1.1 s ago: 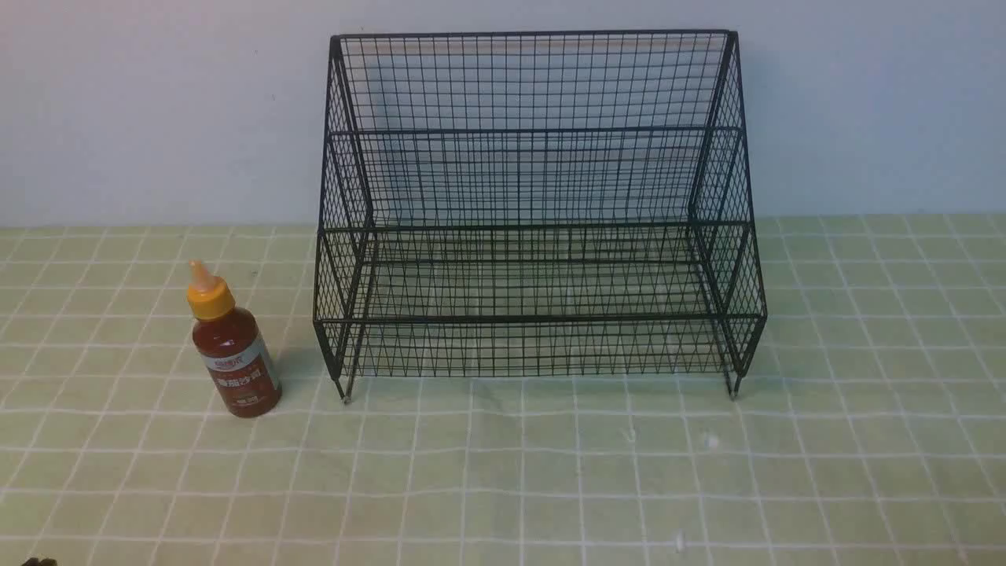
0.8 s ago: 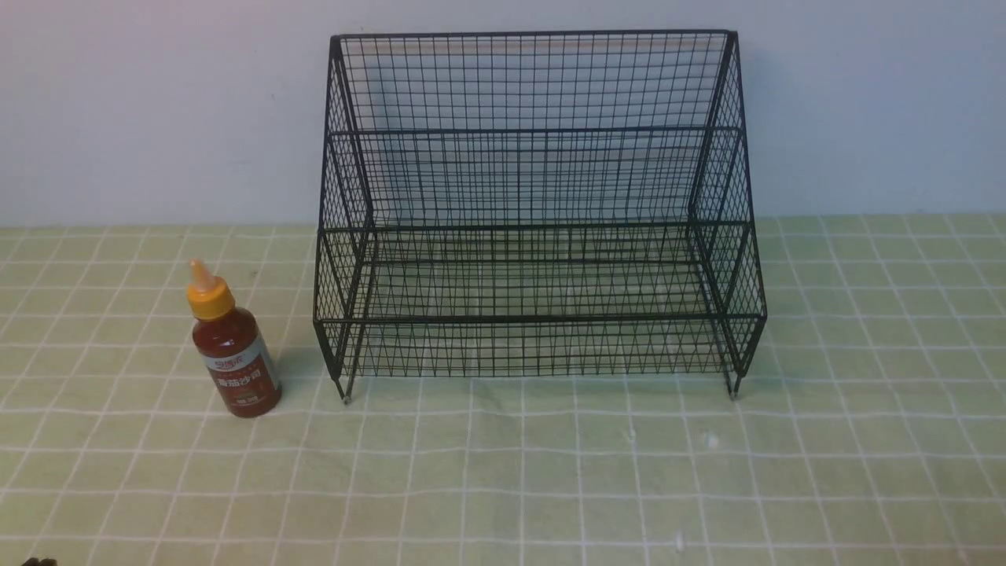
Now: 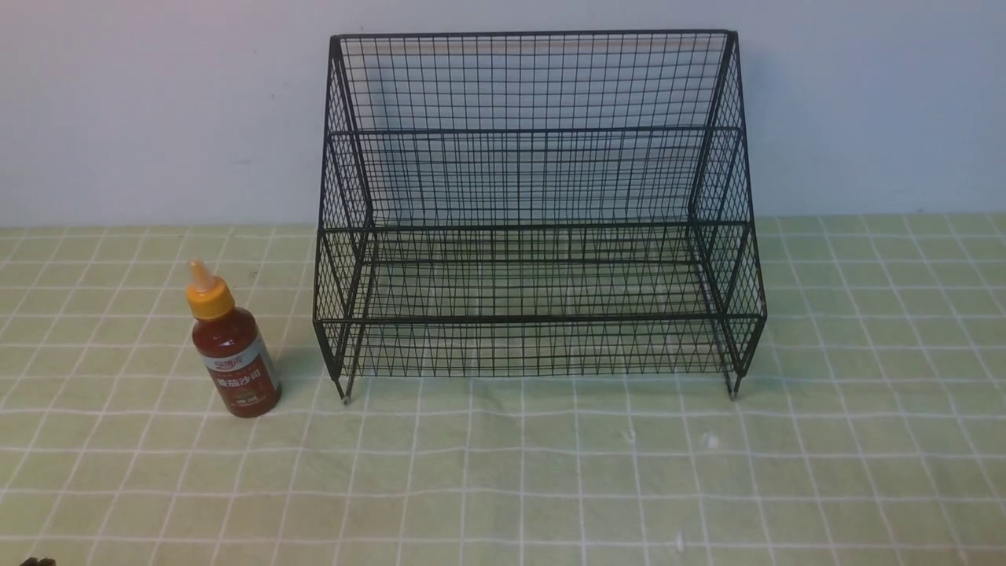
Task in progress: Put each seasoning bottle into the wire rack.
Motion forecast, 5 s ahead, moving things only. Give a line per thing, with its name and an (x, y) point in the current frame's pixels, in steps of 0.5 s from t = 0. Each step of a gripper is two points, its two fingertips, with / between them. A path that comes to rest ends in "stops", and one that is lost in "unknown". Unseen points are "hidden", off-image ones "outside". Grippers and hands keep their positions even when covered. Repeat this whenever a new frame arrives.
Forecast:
red sauce bottle with yellow cap: (233, 351) (233, 351) (233, 351) (233, 351) (233, 351) (233, 351) (215, 328) (257, 157) (368, 229) (380, 282) (383, 296)
robot's left gripper: outside outside outside (87, 305)/(87, 305) (160, 245)/(188, 247) (181, 284)/(253, 290) (175, 289)/(211, 293) (229, 67)/(273, 75) (349, 156)/(385, 165) (369, 235)/(402, 244) (355, 202)/(406, 214)

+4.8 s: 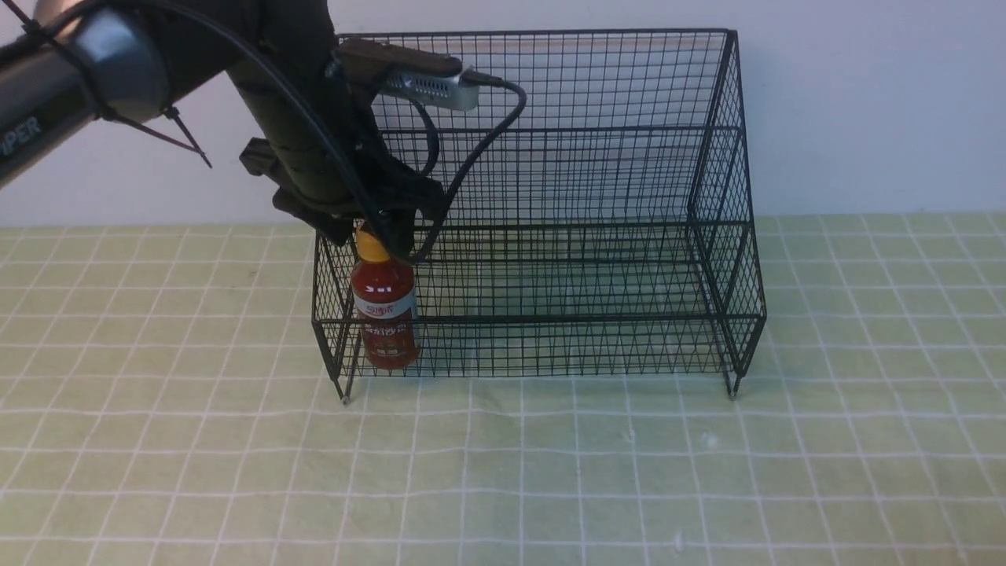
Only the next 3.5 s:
robot's left gripper: (356, 242)/(403, 254) (285, 21)/(292, 23) outside outside outside outside outside outside

